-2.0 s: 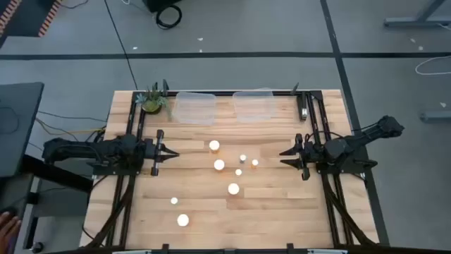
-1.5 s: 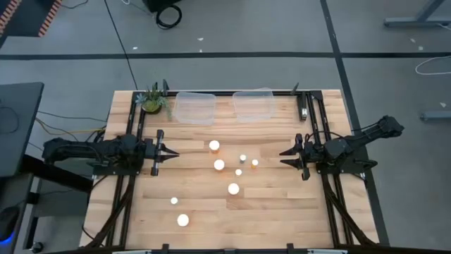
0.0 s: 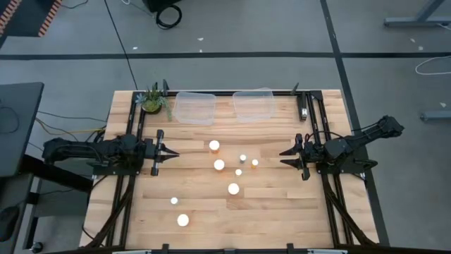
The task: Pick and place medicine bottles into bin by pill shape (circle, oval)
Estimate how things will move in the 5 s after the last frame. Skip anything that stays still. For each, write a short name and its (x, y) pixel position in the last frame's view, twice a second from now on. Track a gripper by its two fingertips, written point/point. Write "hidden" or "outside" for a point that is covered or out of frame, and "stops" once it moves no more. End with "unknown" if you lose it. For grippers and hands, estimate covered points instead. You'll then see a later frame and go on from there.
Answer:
robot's left gripper: (180, 154)/(179, 155) (180, 154)/(179, 156) (180, 154)/(179, 155) (179, 153)/(179, 154) (170, 137)/(170, 137) (188, 131)/(188, 131) (209, 142)/(209, 143) (212, 144)/(213, 146) (205, 145)/(210, 153) (206, 146)/(212, 156) (213, 140)/(218, 151)

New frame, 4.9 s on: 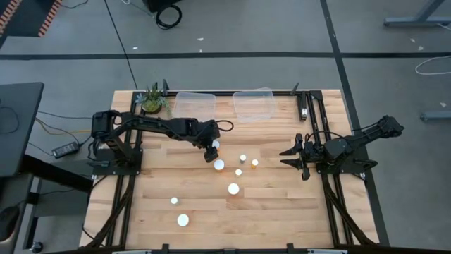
orange pill bottle with white cap: (214, 147) (215, 146) (215, 146) (214, 143) (218, 115) (209, 99) (209, 102) stops
robot's left gripper: (212, 141)/(217, 152) (214, 140)/(219, 150) (215, 141)/(219, 150) (214, 137)/(218, 145) (220, 110)/(224, 118) (205, 93)/(211, 100) (203, 95)/(209, 100) (208, 103)/(215, 108) (206, 100)/(213, 105) (206, 96)/(214, 102) (215, 107)/(221, 116)

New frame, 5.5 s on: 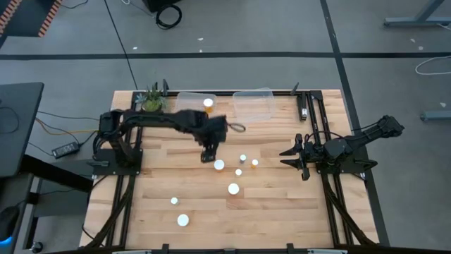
robot's left gripper: (214, 143)/(214, 155) (215, 156)/(213, 169) (218, 160)/(216, 172) (221, 160)/(219, 171) (219, 158)/(217, 168) (203, 144)/(203, 154) (191, 133)/(192, 142) (187, 121)/(190, 130) (192, 104)/(196, 112) (189, 99)/(193, 106) (189, 99)/(194, 106)

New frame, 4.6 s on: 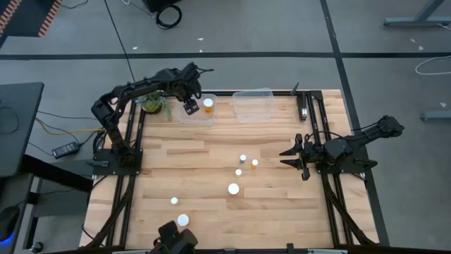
robot's left gripper: (189, 98)/(193, 106) (189, 101)/(194, 107) (189, 100)/(194, 107) (192, 94)/(199, 103) (216, 123)/(218, 134) (226, 153)/(226, 165) (228, 173)/(226, 186) (231, 181)/(229, 193) (238, 183)/(234, 195) stops

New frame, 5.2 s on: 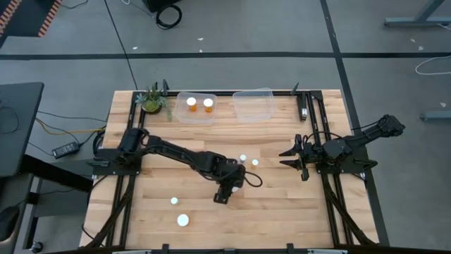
orange pill bottle with white cap: (233, 188) hidden hidden hidden hidden hidden hidden (207, 113) stops
robot's left gripper: (235, 182)/(232, 192) (226, 163)/(224, 173) (204, 139)/(204, 150) (197, 121)/(197, 131) (194, 112)/(195, 121) (203, 106)/(204, 114) (206, 103)/(209, 111) (207, 109)/(209, 117) (207, 109)/(210, 117) (206, 108)/(209, 118) (199, 119)/(202, 129)

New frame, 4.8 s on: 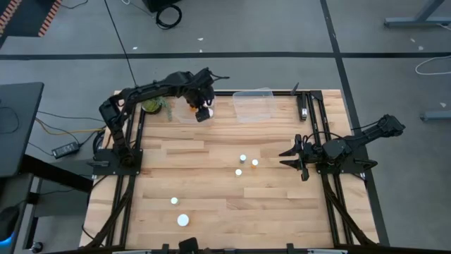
robot's left gripper: (203, 106)/(207, 116) (203, 148)/(205, 158) (202, 187)/(205, 197) (191, 206)/(192, 221) (178, 221)/(185, 232) (170, 226)/(179, 237) (174, 218)/(183, 230) (177, 217)/(184, 227) (181, 215)/(188, 224) (185, 211)/(190, 221) (198, 193)/(202, 203)

